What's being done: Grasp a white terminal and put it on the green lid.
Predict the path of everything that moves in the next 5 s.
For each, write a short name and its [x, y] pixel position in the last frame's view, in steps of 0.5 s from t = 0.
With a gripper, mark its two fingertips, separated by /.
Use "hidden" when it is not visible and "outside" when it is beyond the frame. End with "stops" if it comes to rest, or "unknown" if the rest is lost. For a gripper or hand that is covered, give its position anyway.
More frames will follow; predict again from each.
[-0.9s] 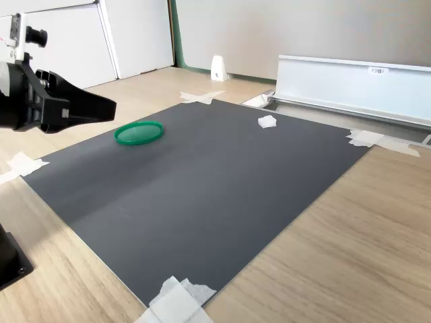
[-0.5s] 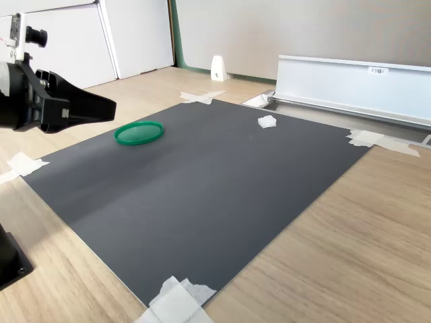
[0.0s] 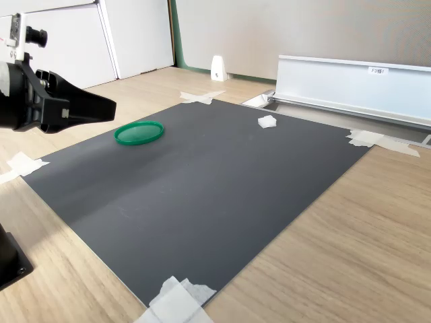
black robot gripper: [114, 112]/[113, 109] [114, 103]/[113, 100] [132, 7]/[129, 5] [172, 9]/[166, 12] [215, 9]/[197, 11] [253, 21]/[223, 28] [283, 38]/[245, 50] [282, 81]/[247, 91] [281, 108]/[248, 116] [282, 120]/[250, 128] [280, 121]/[252, 127]

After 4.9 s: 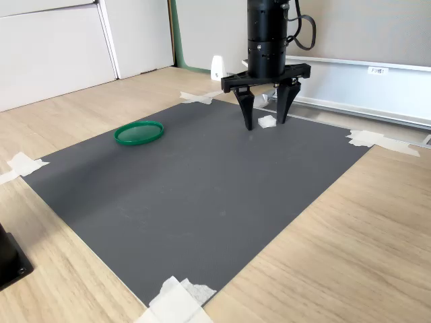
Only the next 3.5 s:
white terminal: [267, 122] [267, 110] [189, 79] [140, 85] [141, 114] [138, 128] stops
black robot gripper: [281, 123]/[250, 130] [275, 112]/[259, 116] [198, 81]/[180, 84] [148, 87]/[130, 91] [151, 116]/[133, 120] [150, 122]/[126, 129] [152, 53]/[136, 59] outside

